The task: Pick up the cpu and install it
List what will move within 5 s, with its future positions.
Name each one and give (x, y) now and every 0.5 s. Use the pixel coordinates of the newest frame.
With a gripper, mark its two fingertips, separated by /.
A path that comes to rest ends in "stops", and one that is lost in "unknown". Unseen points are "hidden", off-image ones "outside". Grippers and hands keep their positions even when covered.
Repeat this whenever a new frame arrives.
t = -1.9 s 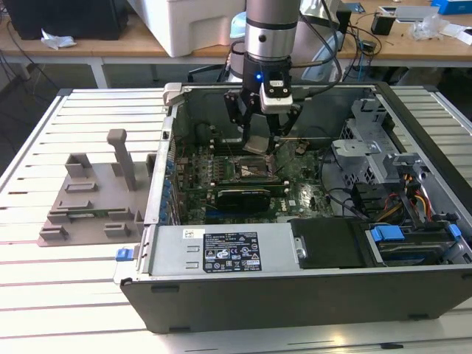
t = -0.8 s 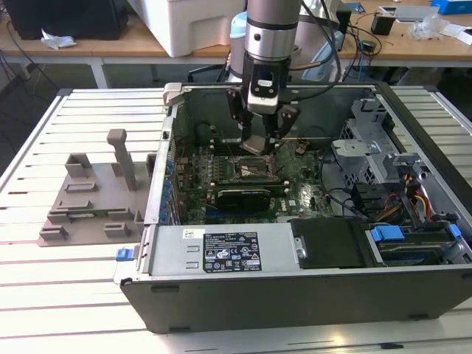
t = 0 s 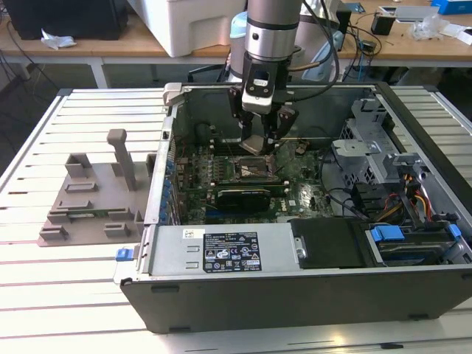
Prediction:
gripper: (265, 150)/(247, 140) (264, 150)/(247, 140) (263, 150)/(247, 139) (262, 151)/(247, 139) (261, 151)/(248, 138) (260, 151)/(248, 138) (260, 151)/(248, 138) (259, 151)/(249, 137) (257, 151)/(249, 137) stops

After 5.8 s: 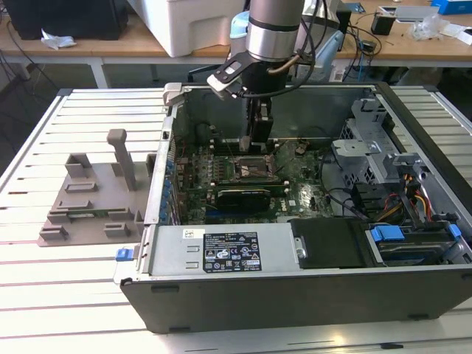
square silver CPU: (250, 144) (250, 145) (250, 146) (250, 147) (250, 148) (250, 150) (250, 151) (251, 153) (251, 154) stops
gripper: (253, 152)/(251, 138) (253, 152)/(251, 138) (253, 153)/(251, 139) (254, 154)/(252, 140) (254, 156)/(252, 142) (254, 158)/(252, 144) (254, 159)/(252, 145) (254, 160)/(252, 147) stops

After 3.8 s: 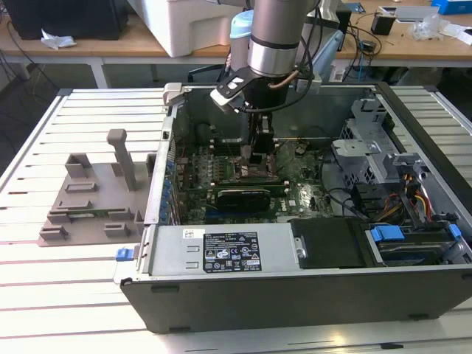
square silver CPU: (251, 153) (251, 155) (251, 156) (251, 157) (251, 158) (251, 159) (251, 160) stops
gripper: (254, 161)/(252, 147) (254, 162)/(252, 148) (255, 164)/(253, 150) (254, 165)/(253, 151) (254, 166)/(252, 152) (254, 167)/(252, 153) (254, 169)/(252, 155) stops

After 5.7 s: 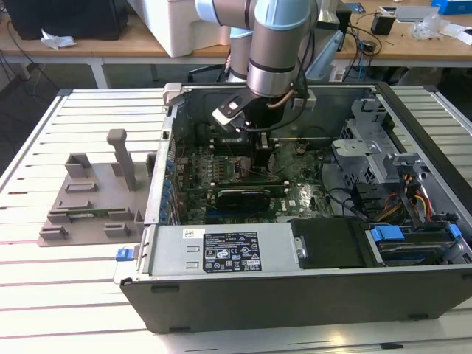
gripper: (254, 173)/(251, 159) (254, 174)/(251, 161) (254, 175)/(251, 161) (254, 175)/(251, 159) (252, 174)/(250, 159) (252, 174)/(249, 158) (252, 173)/(249, 157) (252, 168)/(250, 152) (252, 166)/(250, 150) (251, 160)/(250, 158) (250, 165)/(250, 164)

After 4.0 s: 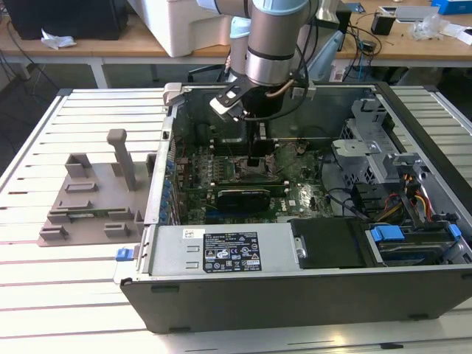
gripper: (252, 166)/(250, 150) (251, 160)/(250, 158) (250, 165)/(250, 164) (252, 166)/(252, 166) (255, 166)/(255, 166) (256, 162)/(256, 162) (257, 156)/(257, 156) (258, 150)/(257, 150) (258, 144)/(258, 144) (259, 139)/(259, 139) (259, 135)/(259, 135)

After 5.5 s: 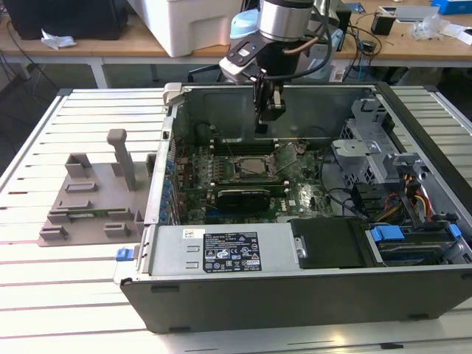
gripper: (260, 131)/(259, 131) (260, 129)/(260, 128) (260, 124)/(260, 123) (261, 118)/(261, 118) (262, 111)/(262, 110) (262, 106)/(262, 106) (262, 106)/(262, 106) (262, 106)/(262, 106) (274, 106)/(274, 106) (293, 111)/(293, 111) (300, 122)/(299, 122)

